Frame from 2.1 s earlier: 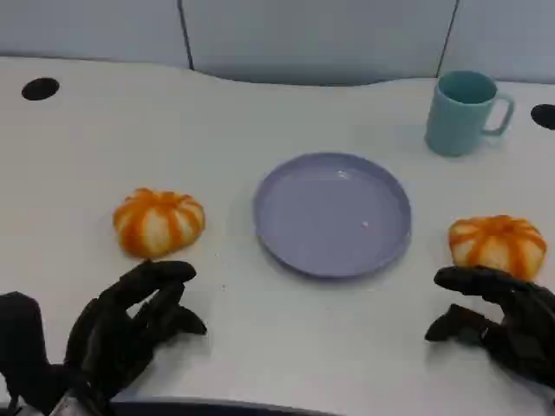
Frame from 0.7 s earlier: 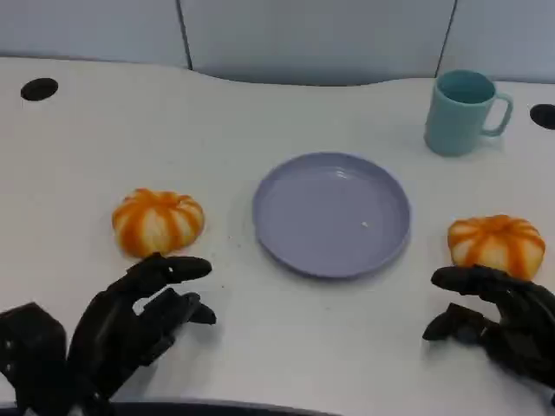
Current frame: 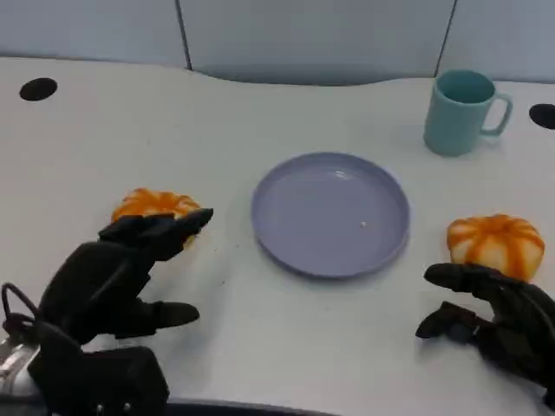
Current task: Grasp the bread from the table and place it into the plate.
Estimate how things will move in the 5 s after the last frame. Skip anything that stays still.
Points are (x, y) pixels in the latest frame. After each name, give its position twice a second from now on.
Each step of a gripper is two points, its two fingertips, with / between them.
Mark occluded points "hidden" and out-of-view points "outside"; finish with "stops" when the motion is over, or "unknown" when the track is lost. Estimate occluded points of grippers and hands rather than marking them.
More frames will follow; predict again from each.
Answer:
orange striped bread bun: (159, 223) (159, 223) (159, 223) (159, 223) (159, 223) (159, 223) (158, 225) (158, 229) (158, 231) (165, 217) (197, 178)
left gripper: (197, 314)/(211, 212) (183, 271)/(206, 166) (163, 258)/(182, 164) (155, 251)/(170, 177) (155, 251)/(170, 191) (157, 254)/(175, 202) (157, 255)/(178, 210) (156, 255)/(176, 215) (155, 255)/(174, 215) (158, 242)/(178, 195) (187, 206)/(205, 163)
right gripper: (418, 335)/(427, 275) (416, 334)/(425, 274) (416, 334)/(425, 274) (418, 335)/(426, 274) (419, 336)/(428, 276) (420, 338)/(429, 277) (421, 341)/(430, 280) (423, 347)/(432, 286) stops

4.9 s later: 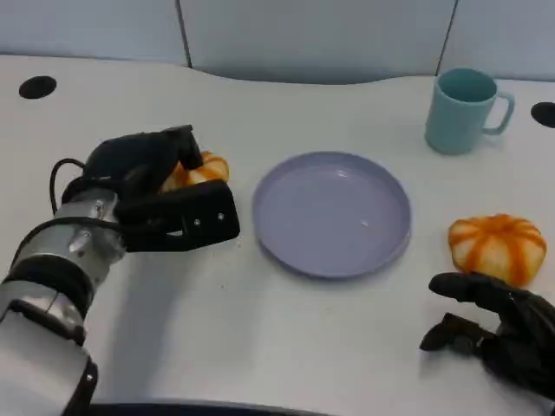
orange striped bread bun: (186, 180) (239, 169) (304, 173) (327, 186) (323, 209) (328, 230) (334, 237) stops
left gripper: (177, 208)/(194, 166) (228, 197)/(247, 153) (288, 200)/(312, 157) (310, 212)/(337, 172) (307, 233)/(335, 194) (311, 250)/(346, 196) (317, 241)/(353, 166) (319, 214)/(334, 131) (286, 194)/(289, 116) (251, 204)/(243, 136) (230, 231)/(208, 171)

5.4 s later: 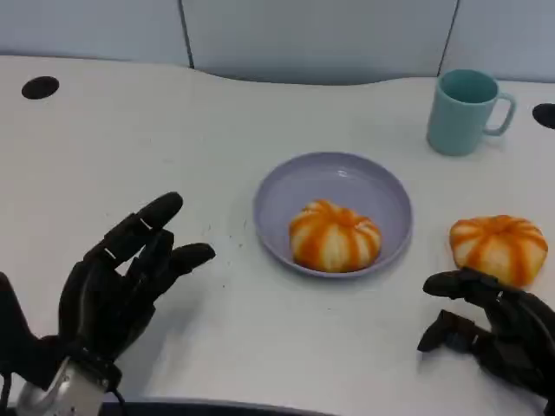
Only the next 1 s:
left gripper: (212, 252)/(179, 198) (207, 294)/(187, 240) (193, 320)/(167, 271)

